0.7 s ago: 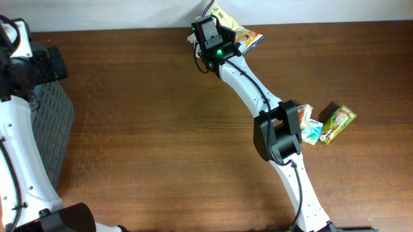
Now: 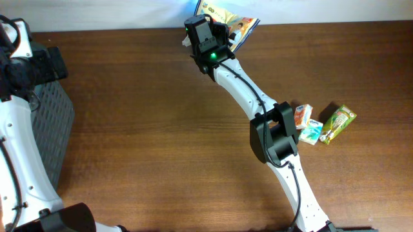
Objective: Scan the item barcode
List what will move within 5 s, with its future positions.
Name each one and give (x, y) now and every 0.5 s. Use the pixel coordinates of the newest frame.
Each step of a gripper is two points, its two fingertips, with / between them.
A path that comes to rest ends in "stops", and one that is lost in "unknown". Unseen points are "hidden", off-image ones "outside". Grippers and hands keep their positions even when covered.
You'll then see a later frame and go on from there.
yellow snack bag with blue edges: (224, 25) (262, 60) (300, 95) (321, 115) (317, 113) stops
robot's left gripper: (19, 71)/(60, 61) (19, 72)/(60, 61) (19, 71)/(60, 61) (19, 71)/(60, 61) (19, 71)/(60, 61) (19, 72)/(60, 61) (19, 71)/(60, 61) (19, 71)/(60, 61) (19, 71)/(60, 61) (19, 71)/(60, 61) (54, 63)/(90, 58)
robot's right gripper: (224, 27)/(224, 26) (226, 21)/(226, 21) (306, 67)/(307, 67) (308, 112)/(334, 116) (316, 79)/(354, 83) (315, 89)/(359, 89) (342, 93)/(394, 92) (308, 131)/(348, 127) (284, 142)/(316, 137) stops

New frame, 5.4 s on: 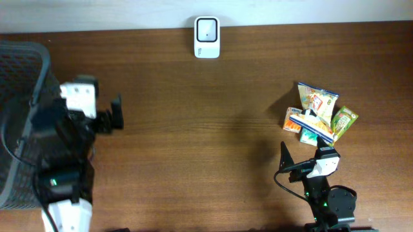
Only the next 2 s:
robot's left gripper: (78, 91)/(117, 94) (109, 140)/(143, 145) (109, 147)/(143, 153) (104, 144)/(141, 149) (104, 144)/(141, 149)

